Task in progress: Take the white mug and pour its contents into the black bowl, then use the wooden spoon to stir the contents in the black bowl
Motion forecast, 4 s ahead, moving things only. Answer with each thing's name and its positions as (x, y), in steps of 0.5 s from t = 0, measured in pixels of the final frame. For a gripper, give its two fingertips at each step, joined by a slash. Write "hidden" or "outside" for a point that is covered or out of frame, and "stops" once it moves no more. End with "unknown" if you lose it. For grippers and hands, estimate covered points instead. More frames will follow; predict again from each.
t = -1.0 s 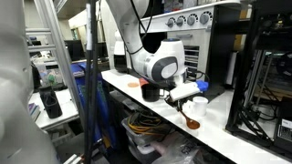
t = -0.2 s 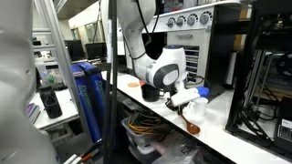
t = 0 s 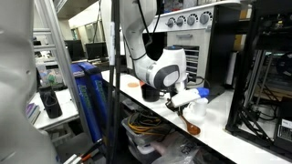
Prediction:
gripper: (181, 113)/(179, 114) (181, 114)/(179, 115) (181, 114)/(179, 115) (185, 111)/(176, 115) (188, 103)/(174, 110) (186, 89)/(171, 96) (187, 74)/(168, 79) (180, 52)/(160, 57) (172, 41)/(152, 46)

